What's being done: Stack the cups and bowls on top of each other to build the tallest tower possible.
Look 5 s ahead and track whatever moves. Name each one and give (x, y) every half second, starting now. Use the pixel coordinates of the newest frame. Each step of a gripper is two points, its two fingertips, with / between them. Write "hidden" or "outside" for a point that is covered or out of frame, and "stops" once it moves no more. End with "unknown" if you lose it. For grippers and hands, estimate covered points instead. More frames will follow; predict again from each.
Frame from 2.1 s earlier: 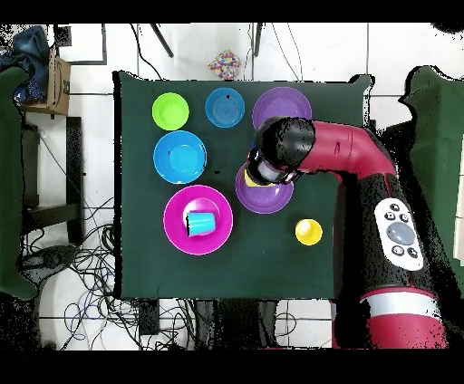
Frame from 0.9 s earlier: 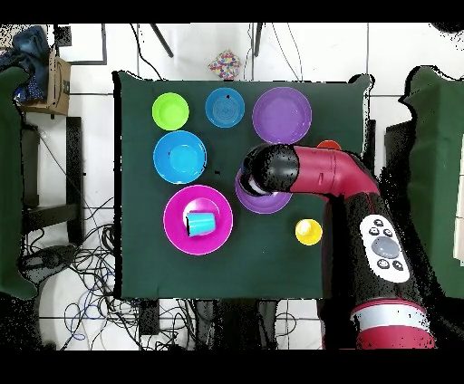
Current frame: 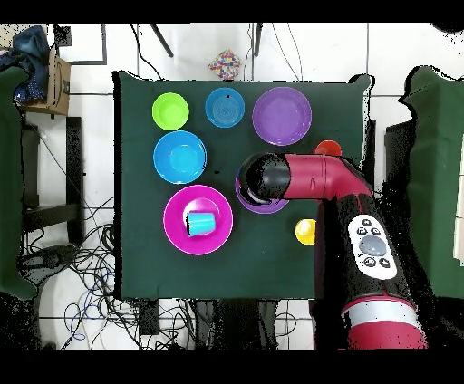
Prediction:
gripper: (262, 173)/(275, 180) (261, 177)/(274, 184) (265, 186)/(277, 194) (264, 210)/(275, 219) (262, 220)/(271, 231) (266, 204)/(273, 216) (269, 197)/(274, 210) (271, 189)/(276, 202) (270, 191)/(275, 203) (267, 198)/(272, 210) (262, 215)/(267, 228)

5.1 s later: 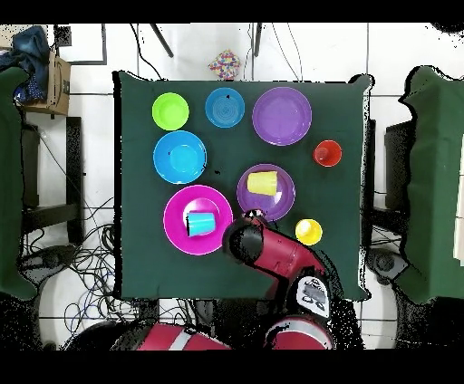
gripper: (262, 217)/(267, 230) (270, 214)/(274, 227) (273, 207)/(278, 220) (273, 204)/(277, 217) (267, 210)/(272, 223) (268, 211)/(273, 224) (268, 216)/(273, 228) (267, 217)/(272, 229) (268, 215)/(273, 227) (269, 215)/(274, 226) (271, 218)/(272, 220)

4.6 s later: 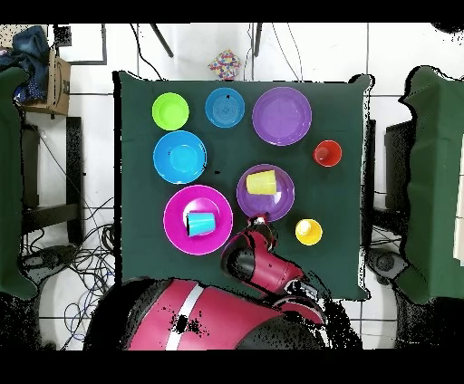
purple bowl: (265, 193) (266, 195) (266, 193) (266, 191) (263, 187) (258, 184) (254, 183) (254, 176) (255, 169) (259, 159) (265, 147)
pale yellow cup: (262, 183) (262, 188) (262, 183) (262, 180) (258, 176) (252, 175) (248, 175) (248, 169) (249, 161) (253, 151) (258, 139)
gripper: (269, 215)/(274, 226) (272, 217)/(273, 217) (271, 216)/(271, 216) (270, 213)/(270, 214) (269, 210)/(269, 210) (271, 205)/(271, 205) (268, 204)/(268, 204) (270, 195)/(270, 195) (270, 192)/(270, 192) (277, 182)/(277, 182) (282, 171)/(282, 171)

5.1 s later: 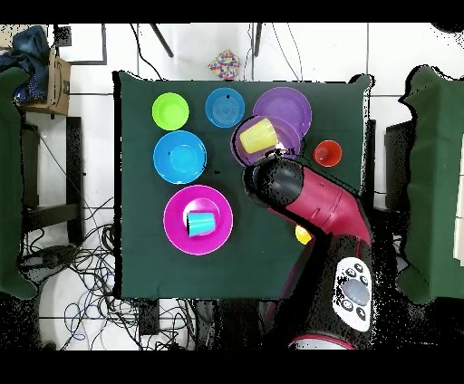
purple bowl: (267, 144) (272, 137) (280, 139) (282, 143) (283, 143) (283, 138) (281, 130) (279, 125) stops
pale yellow cup: (259, 136) (264, 129) (272, 130) (276, 135) (277, 135) (276, 131) (275, 121) (273, 116) stops
gripper: (283, 167)/(283, 167) (288, 159)/(288, 159) (296, 160)/(296, 160) (295, 167)/(295, 167) (297, 165)/(297, 165) (296, 161)/(296, 161) (296, 149)/(296, 149) (294, 145)/(294, 145) (293, 140)/(295, 148) (290, 139)/(294, 152) (292, 132)/(296, 145)

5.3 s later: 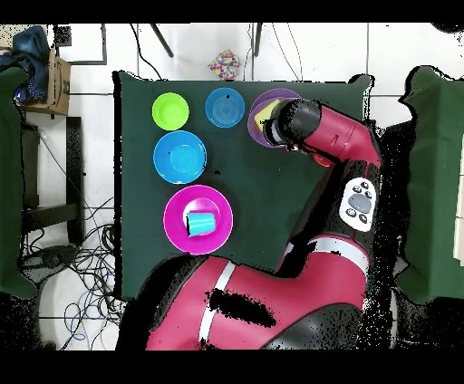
gripper: (293, 128)/(297, 141) (287, 131)/(291, 145) (282, 135)/(286, 149) (286, 127)/(291, 141) (288, 112)/(293, 127) (275, 98)/(280, 114) (273, 98)/(279, 114) (271, 103)/(277, 117) (267, 103)/(272, 118) (258, 103)/(264, 117) (252, 103)/(258, 117)

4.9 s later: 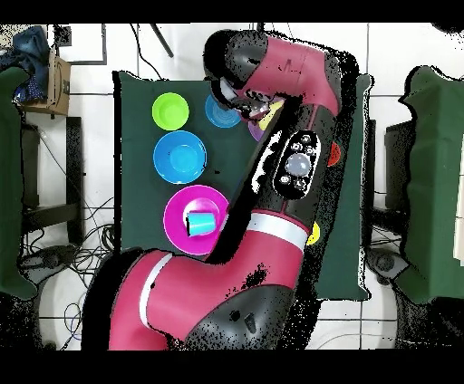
gripper: (253, 103)/(259, 117) (249, 105)/(255, 119) (245, 101)/(250, 115) (247, 100)/(250, 115) (247, 107)/(250, 121) (244, 116)/(247, 130) (240, 116)/(242, 130) (236, 113)/(238, 127) (235, 114)/(235, 128) (235, 119)/(235, 132) (235, 125)/(236, 138)

